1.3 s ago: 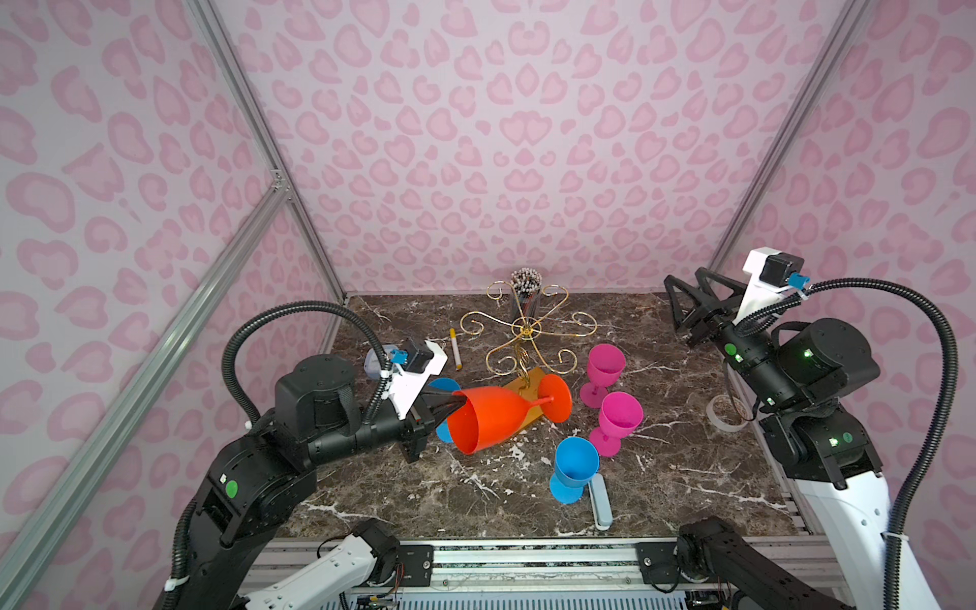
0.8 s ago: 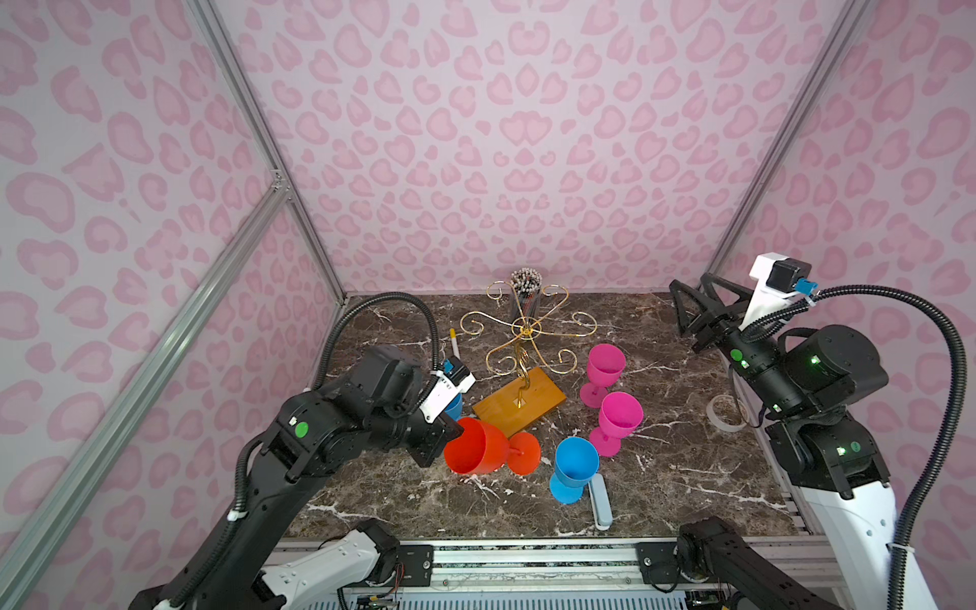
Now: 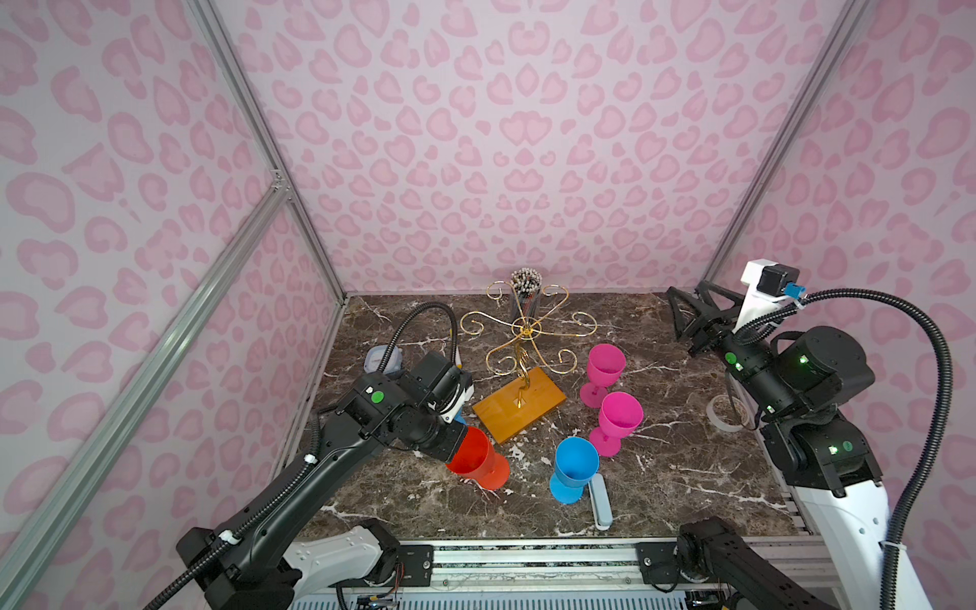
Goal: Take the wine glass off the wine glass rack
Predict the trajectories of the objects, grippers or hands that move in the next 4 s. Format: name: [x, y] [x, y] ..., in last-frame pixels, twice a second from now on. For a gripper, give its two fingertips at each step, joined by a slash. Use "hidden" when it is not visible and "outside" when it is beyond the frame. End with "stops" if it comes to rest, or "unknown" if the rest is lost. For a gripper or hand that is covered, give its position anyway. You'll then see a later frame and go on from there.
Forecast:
left gripper: [464, 441]/[458, 450] [464, 452]/[456, 461] [465, 456]/[456, 465] [465, 458]/[456, 466] [465, 449]/[453, 461] [445, 403]/[441, 429] [406, 391]/[412, 409] [403, 386]/[411, 403] [409, 381]/[416, 395]
right gripper: [669, 290]/[702, 284] [670, 293]/[700, 287] [672, 295]/[701, 289] [673, 296]/[704, 292] [678, 300]/[710, 294] [691, 315]/[724, 308] [684, 379]/[696, 361] [657, 391]/[666, 376] [643, 391]/[650, 378]

